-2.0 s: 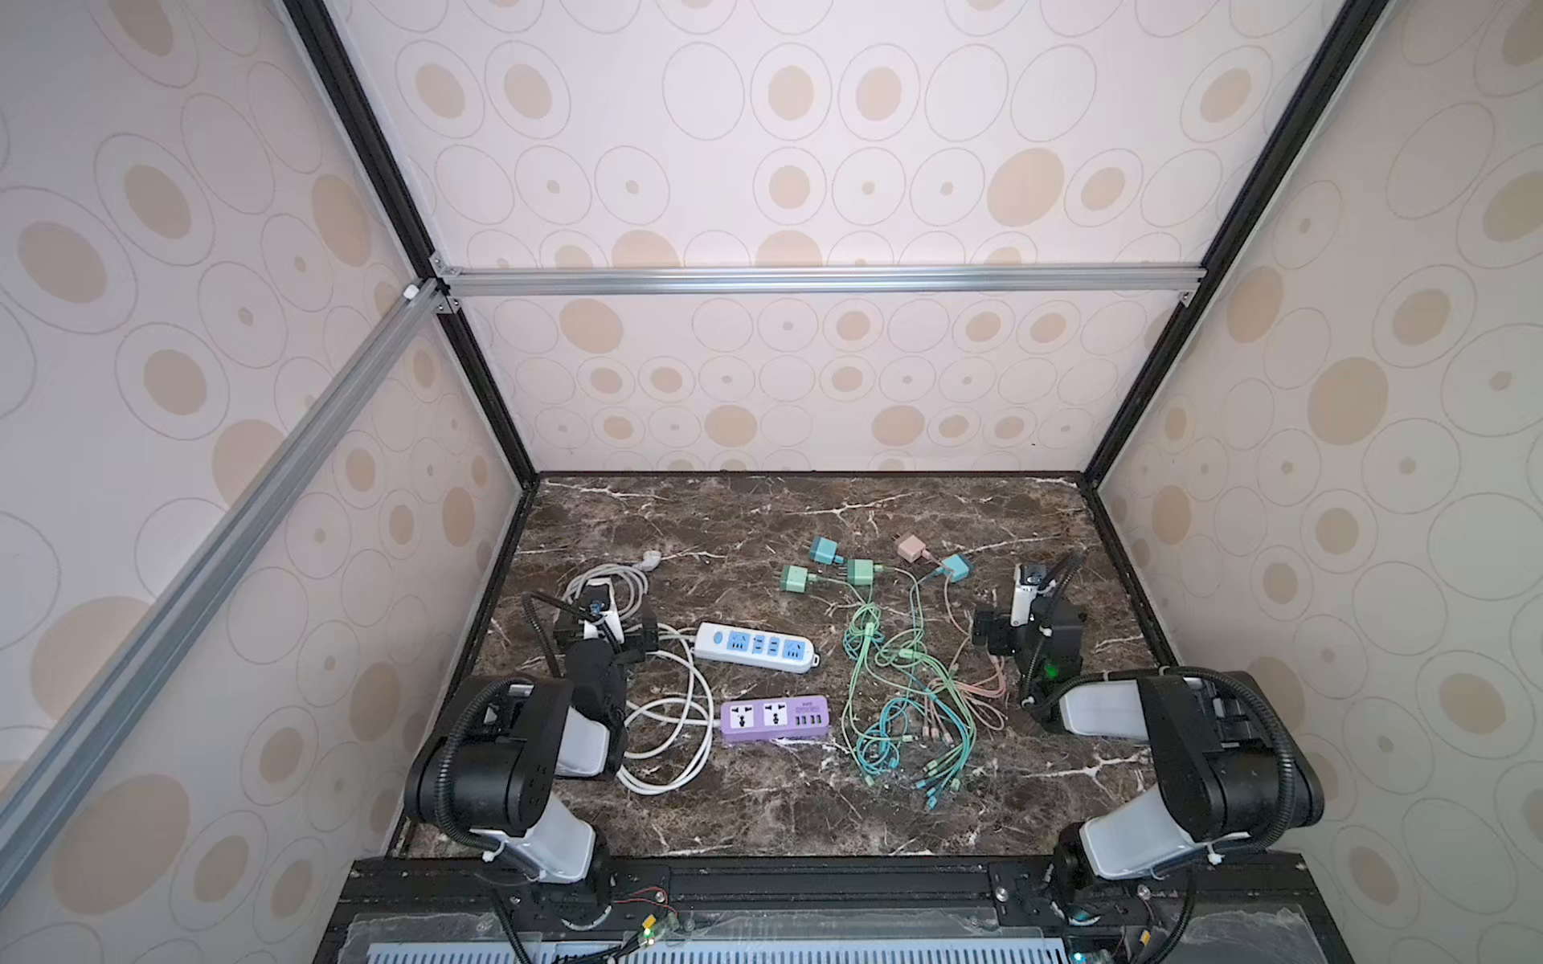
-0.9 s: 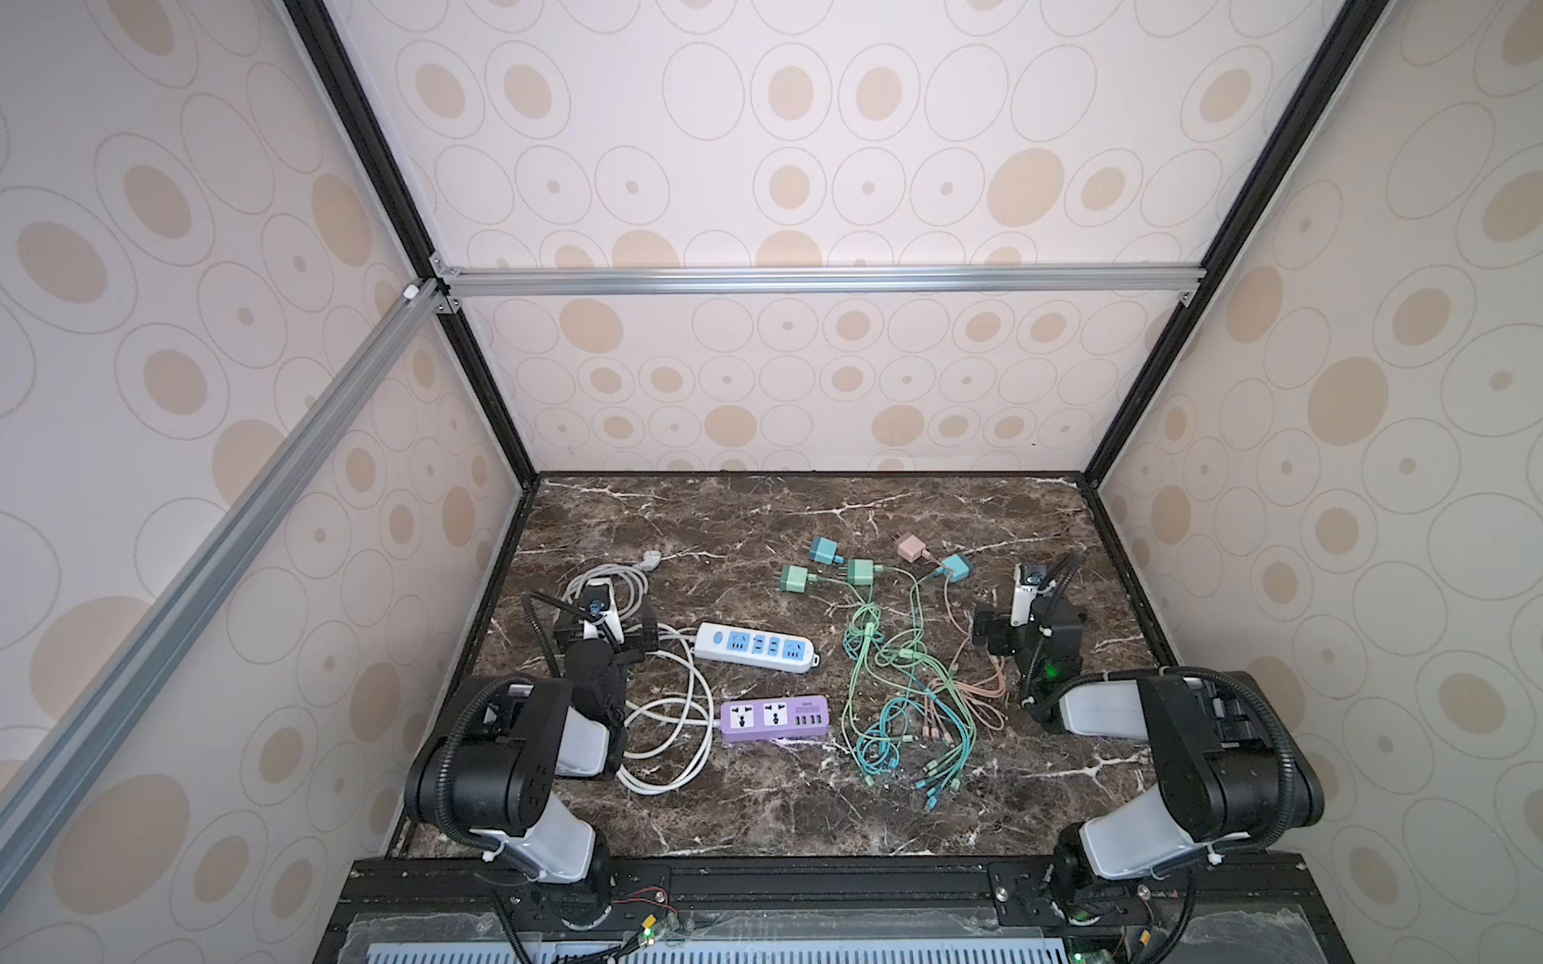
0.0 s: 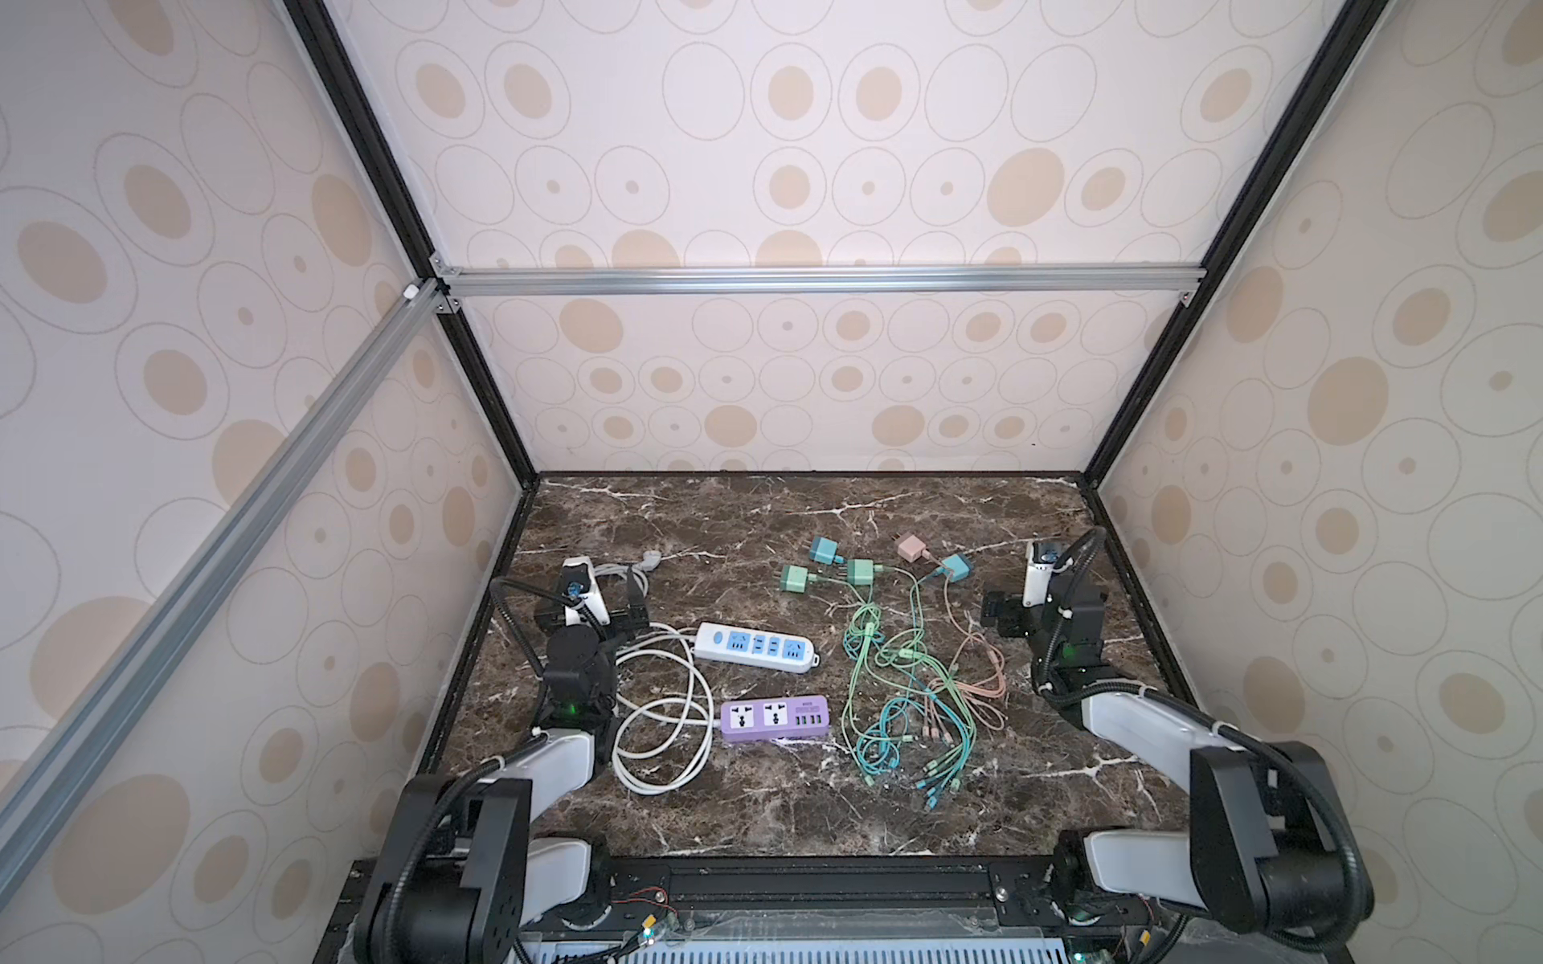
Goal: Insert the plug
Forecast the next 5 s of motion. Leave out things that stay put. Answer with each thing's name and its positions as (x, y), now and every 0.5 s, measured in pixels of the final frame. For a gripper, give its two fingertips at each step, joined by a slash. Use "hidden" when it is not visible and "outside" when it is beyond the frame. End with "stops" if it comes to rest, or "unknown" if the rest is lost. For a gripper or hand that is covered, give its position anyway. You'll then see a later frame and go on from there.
pink charger plug: (909, 547) (909, 547) (909, 547) (909, 547) (909, 547) (909, 547) (909, 547) (912, 543) (927, 520) (943, 495) (960, 468)
robot's left gripper: (562, 580)/(629, 571) (596, 581)/(663, 578) (628, 582)/(692, 584) (631, 594)/(695, 598) (633, 596)/(697, 600) (632, 595)/(696, 600) (632, 596)/(696, 599) (635, 596)/(698, 600) (642, 596)/(704, 598) (650, 599)/(710, 601) (681, 594)/(734, 601)
robot's right gripper: (993, 580)/(1054, 581) (988, 563)/(1042, 560) (948, 543)/(992, 534) (918, 538)/(954, 526) (902, 541)/(934, 527) (898, 551)/(923, 538) (901, 549)/(922, 539) (903, 554)/(921, 546) (914, 544)/(932, 536) (940, 482)/(963, 472) (951, 455)/(979, 439)

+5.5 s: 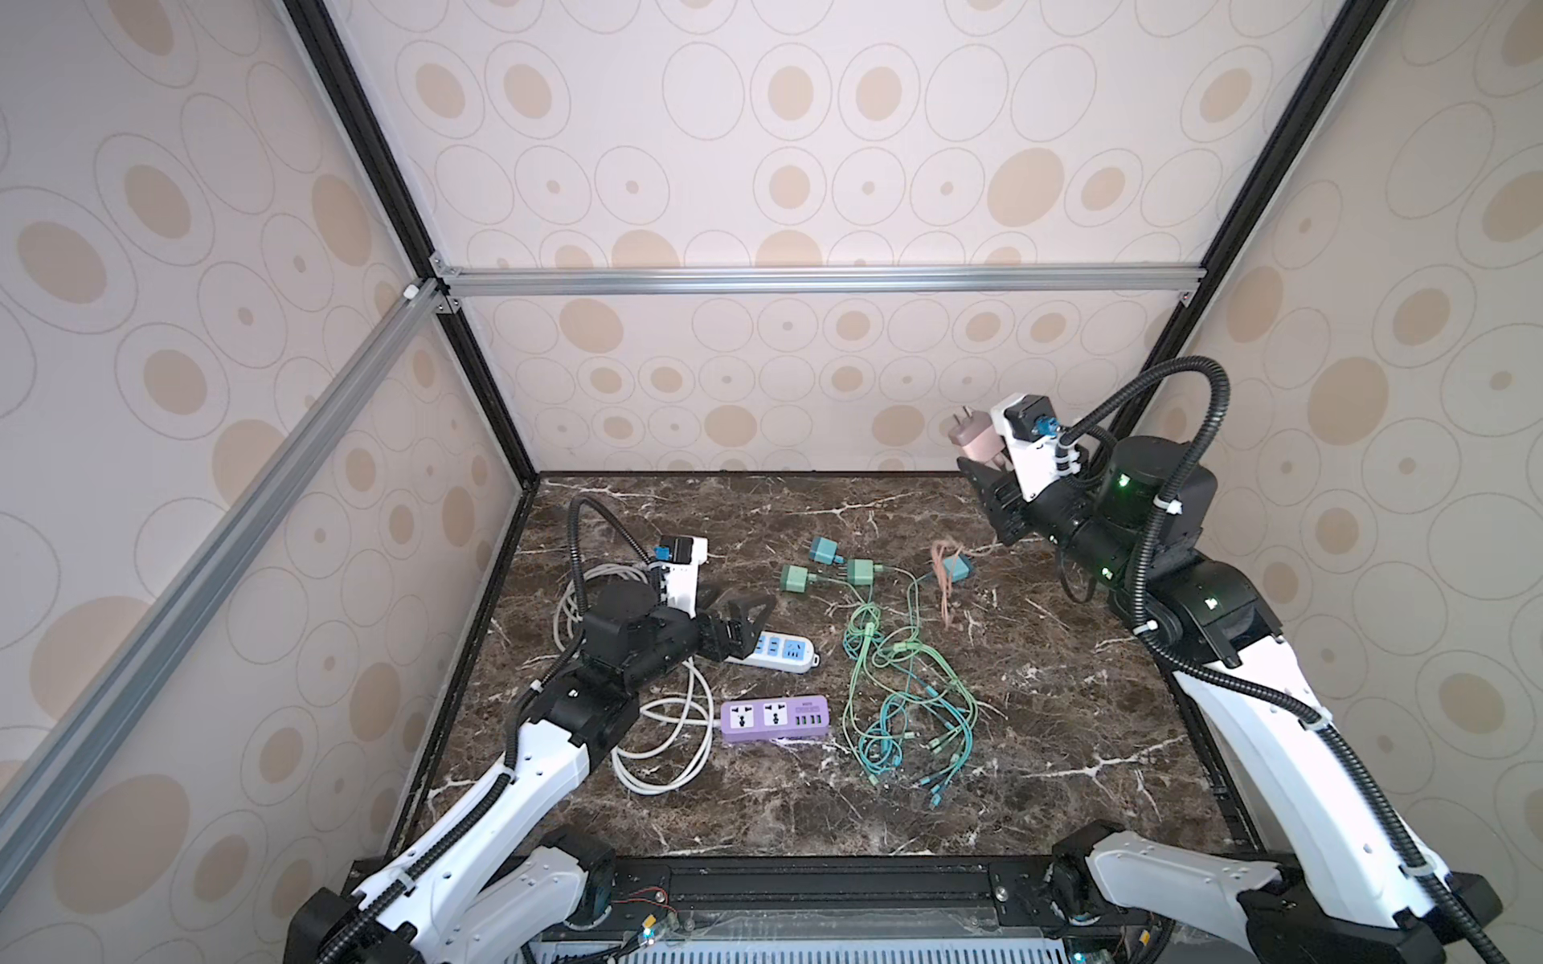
pink charger plug: (976, 441) (911, 532) (854, 607) (838, 617) (834, 620) (832, 619) (829, 610) (822, 600) stops
robot's left gripper: (724, 587)/(773, 600) (786, 583)/(826, 602) (819, 604)/(844, 624) (832, 615)/(846, 627) (832, 616)/(841, 622) (830, 620)/(839, 625) (820, 613)/(829, 619) (813, 600)/(821, 608) stops
robot's right gripper: (966, 460)/(995, 441) (891, 603)/(908, 578) (854, 628)/(865, 600) (841, 636)/(851, 607) (841, 629)/(851, 601) (841, 635)/(855, 600) (862, 641)/(894, 593) (867, 643)/(885, 614) (850, 635)/(853, 608) (839, 625)/(838, 601) (832, 617)/(829, 594)

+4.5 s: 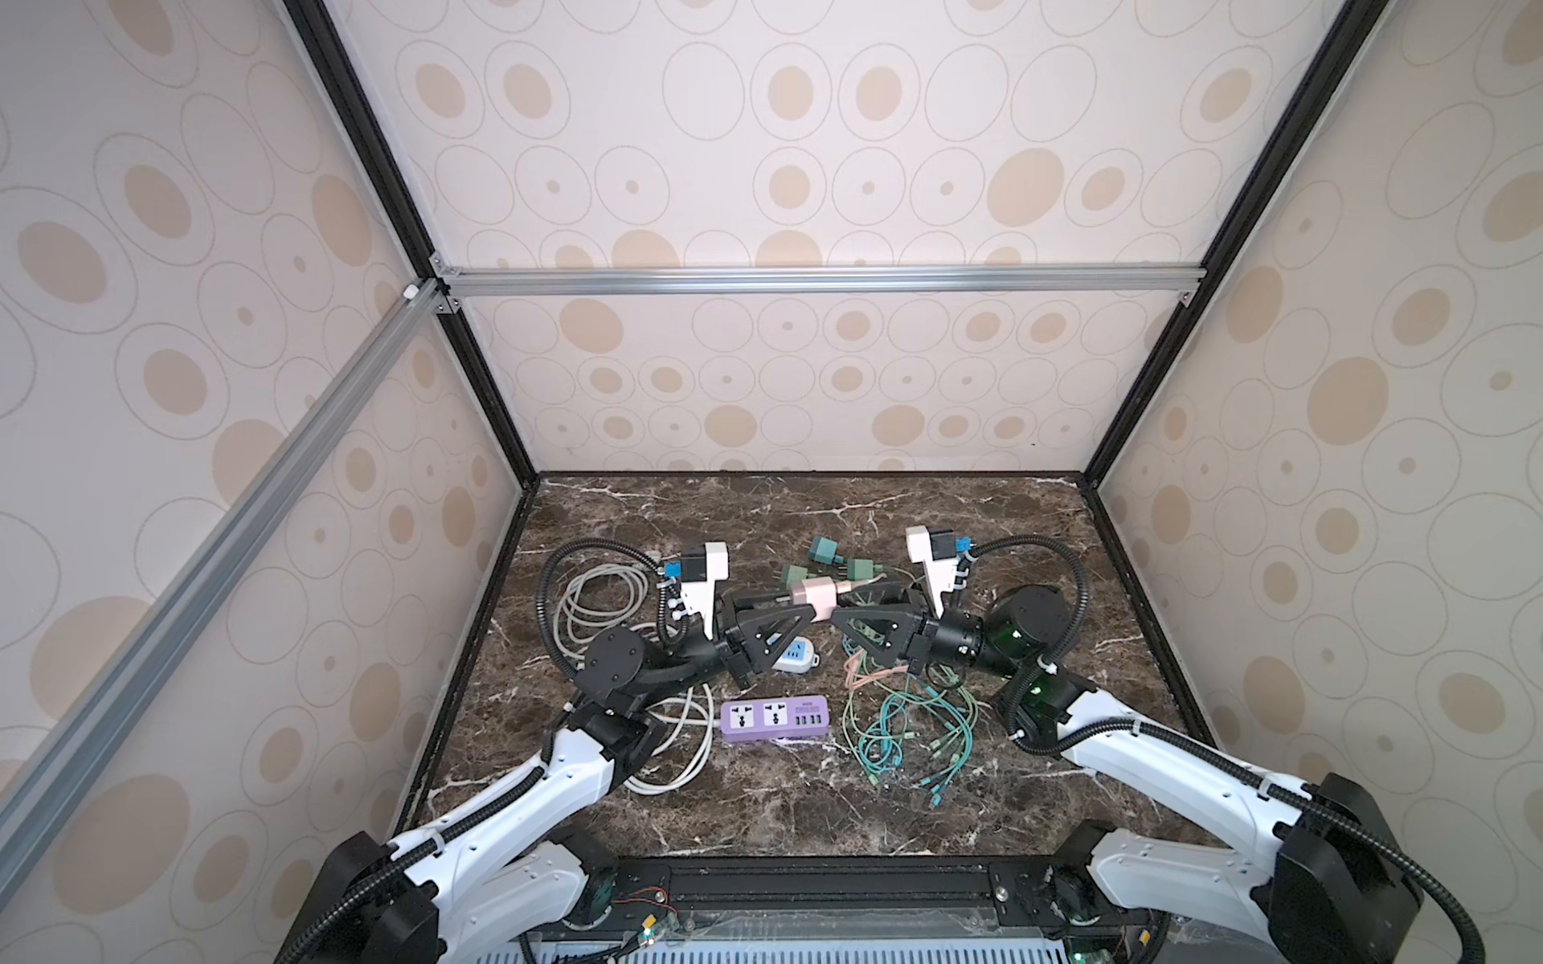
pink charger plug: (817, 598) (817, 595) (815, 595) (815, 595) (815, 605) (782, 572) (749, 539) (716, 506) (749, 574) (757, 588) (754, 607)
robot's left gripper: (808, 597)/(812, 609) (811, 596)/(815, 609) (810, 597)/(814, 610) (809, 599)/(813, 611) (775, 604)/(794, 632) (720, 624)/(760, 635) (697, 651)/(743, 652) (671, 666)/(717, 660) (666, 667)/(699, 654) (678, 657)/(699, 648) (689, 648)/(706, 642)
robot's right gripper: (839, 625)/(838, 601) (832, 617)/(829, 594) (828, 616)/(825, 601) (827, 617)/(825, 605) (828, 617)/(829, 605) (837, 545)/(843, 535) (772, 456)/(779, 447) (716, 502)/(723, 495) (747, 576)/(754, 569) (748, 592)/(753, 582) (741, 613)/(746, 602)

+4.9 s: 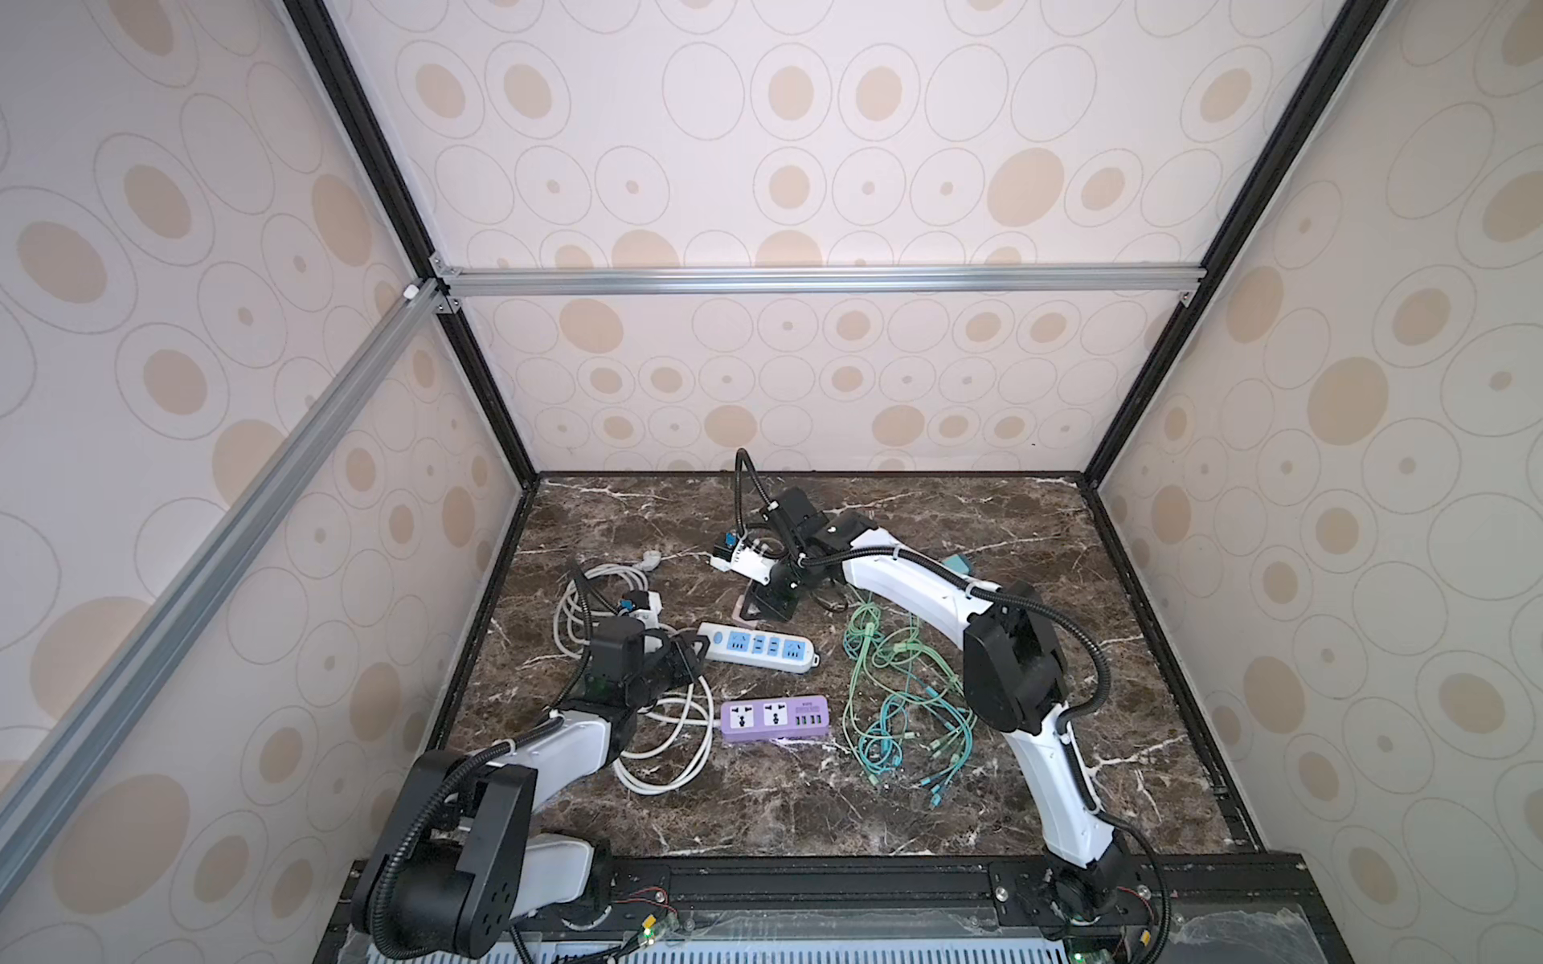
robot's left gripper: (689, 646)/(707, 640) (692, 643)/(706, 638) (693, 647)/(705, 643) (693, 648)/(705, 644) (693, 648)/(704, 644) (694, 647)/(704, 643) (694, 647)/(704, 643) (694, 648)/(704, 644) (690, 648)/(701, 644) (677, 633)/(697, 627) (655, 638)/(689, 629)
robot's right gripper: (741, 611)/(746, 600) (739, 620)/(743, 609) (735, 625)/(740, 614) (734, 629)/(738, 617) (733, 632)/(737, 620) (732, 636)/(736, 623) (731, 639)/(734, 626) (731, 640)/(734, 626) (730, 640)/(733, 627) (729, 642)/(735, 622) (745, 644)/(757, 614)

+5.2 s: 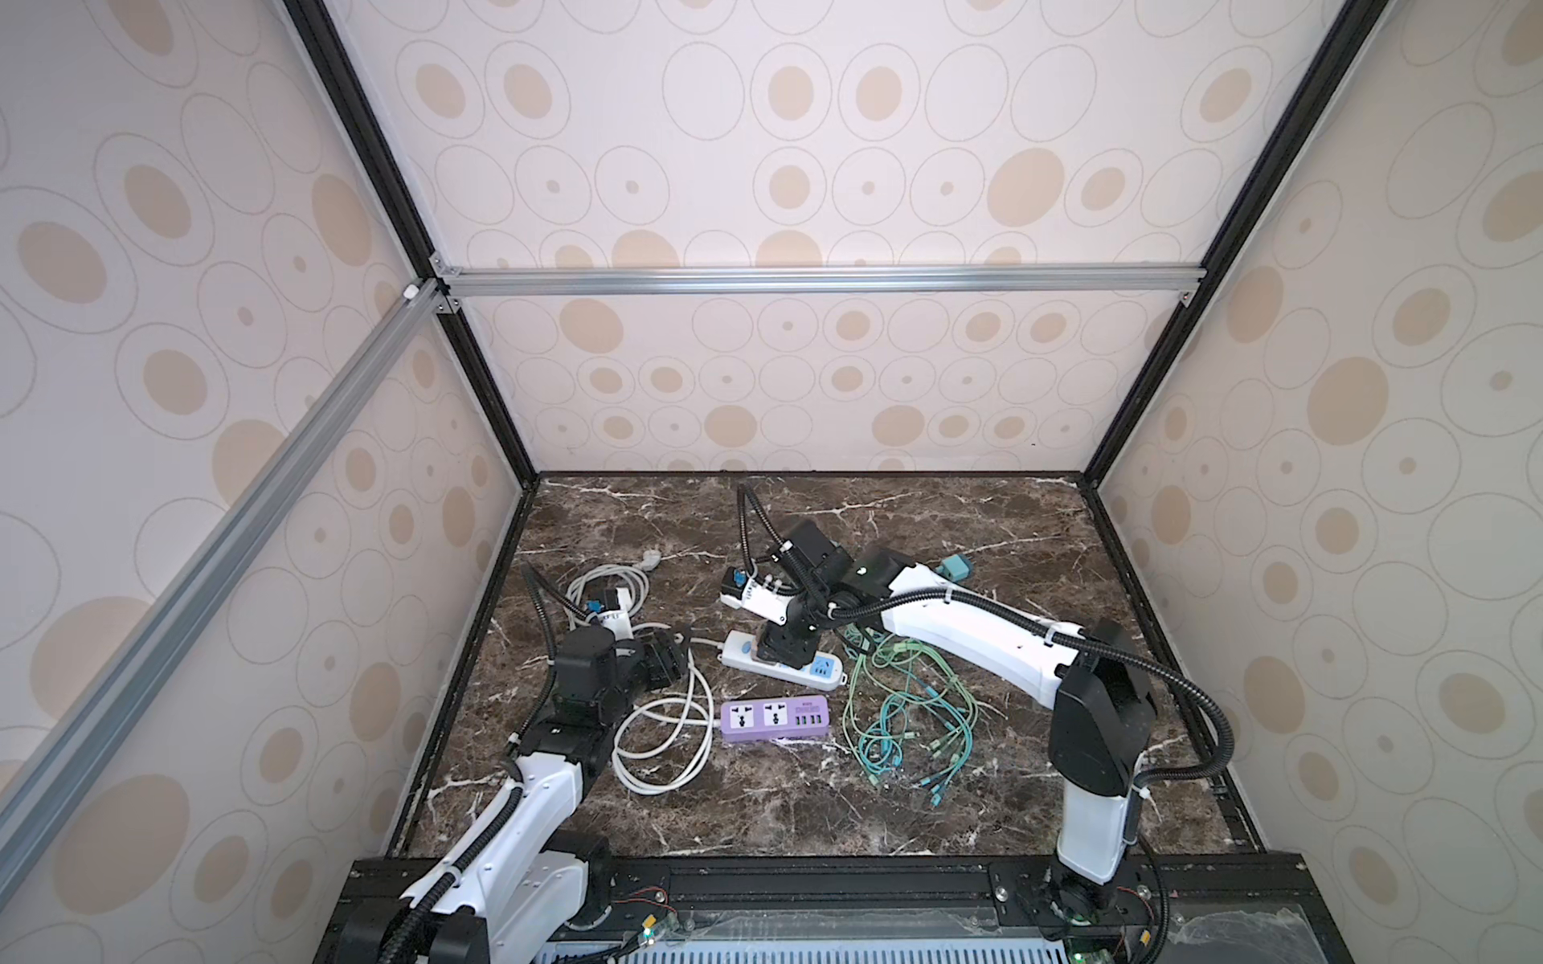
white and blue power strip: (781, 660) (780, 638) (779, 614) stops
robot's left gripper: (653, 638)/(688, 629) (651, 640)/(687, 630) (647, 640)/(683, 631) (650, 640)/(685, 632) (653, 641)/(687, 633) (676, 629)/(705, 624) (703, 590)/(730, 592) (736, 569)/(762, 580) (770, 581)/(791, 597) (784, 566)/(801, 580) (797, 563)/(801, 566)
robot's right gripper: (757, 653)/(770, 620) (753, 641)/(767, 610) (708, 555)/(725, 528) (723, 608)/(739, 583) (751, 604)/(771, 580) (774, 612)/(790, 594) (781, 614)/(791, 598) (788, 612)/(794, 599) stops

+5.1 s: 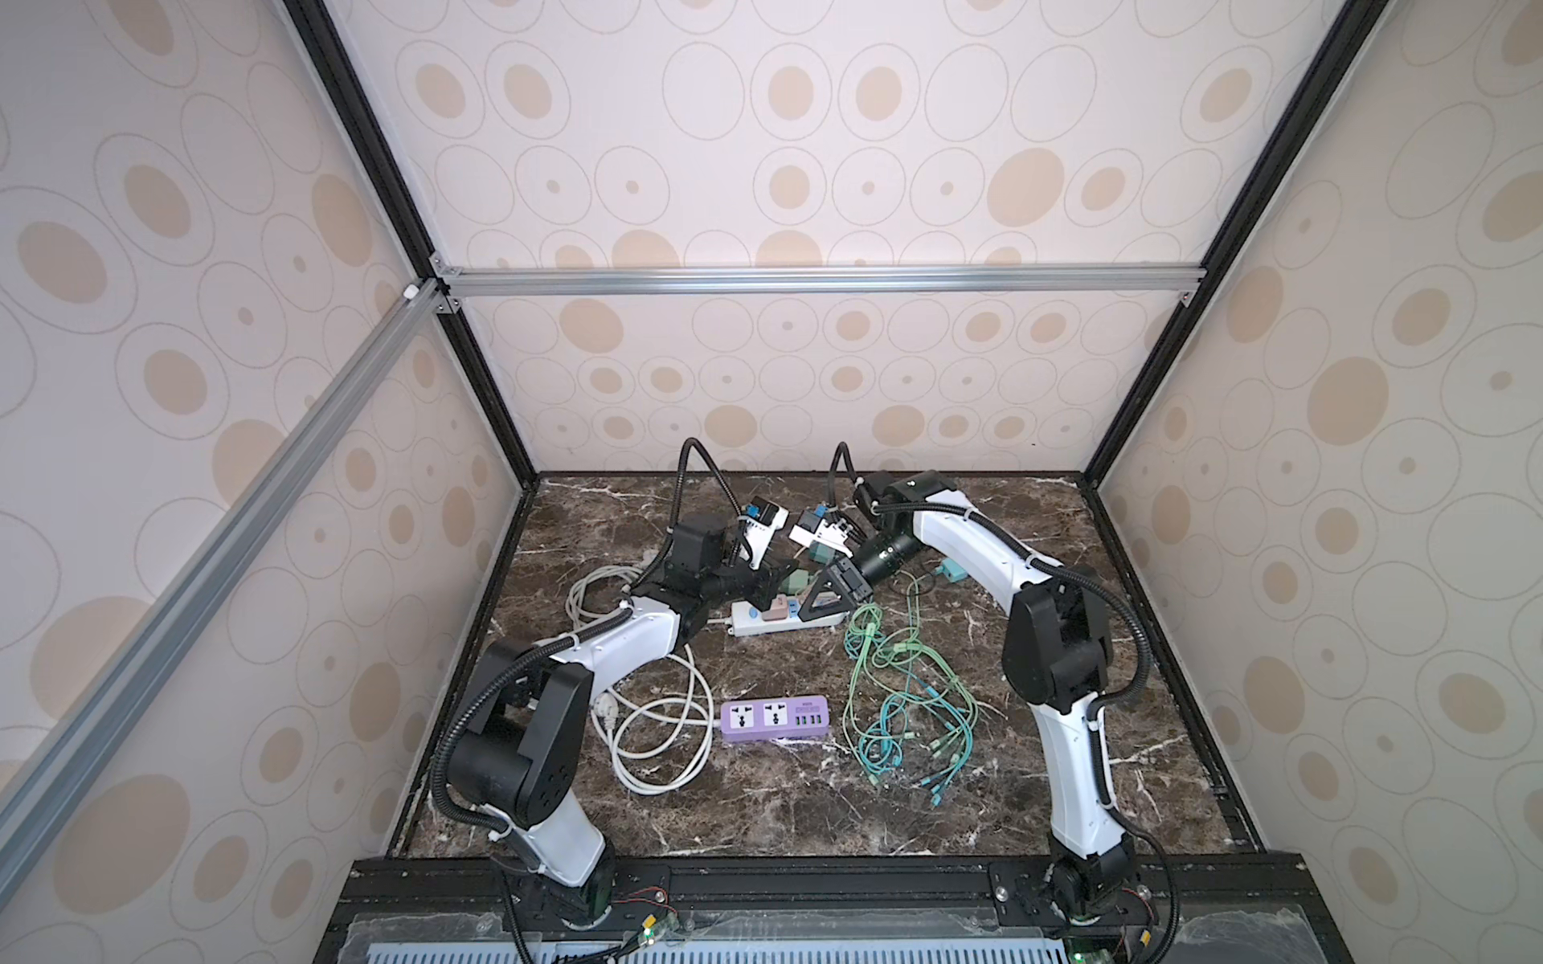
pink charger plug: (774, 607) (774, 605) (773, 606) (772, 607) (771, 607) (771, 607) (769, 619) (764, 643) stops
white and blue power strip: (788, 612) (788, 612) (788, 613) (787, 614) (786, 615) (788, 615) (787, 627) (784, 651) stops
robot's left gripper: (797, 562)/(799, 564) (784, 549)/(786, 550) (747, 542)/(751, 542) (717, 567)/(734, 564) (694, 581)/(720, 574) (711, 607)/(735, 599) (721, 612)/(739, 606) (710, 648)/(728, 643) (699, 644)/(724, 639) (677, 631)/(710, 626) (672, 631)/(707, 626)
robot's right gripper: (800, 619)/(803, 612) (809, 638)/(812, 630) (827, 603)/(842, 592) (833, 602)/(851, 594) (826, 587)/(842, 581) (817, 597)/(833, 590) (813, 606)/(829, 599) (815, 648)/(831, 640) (841, 609)/(862, 602) (839, 589)/(860, 584) (846, 593)/(850, 592)

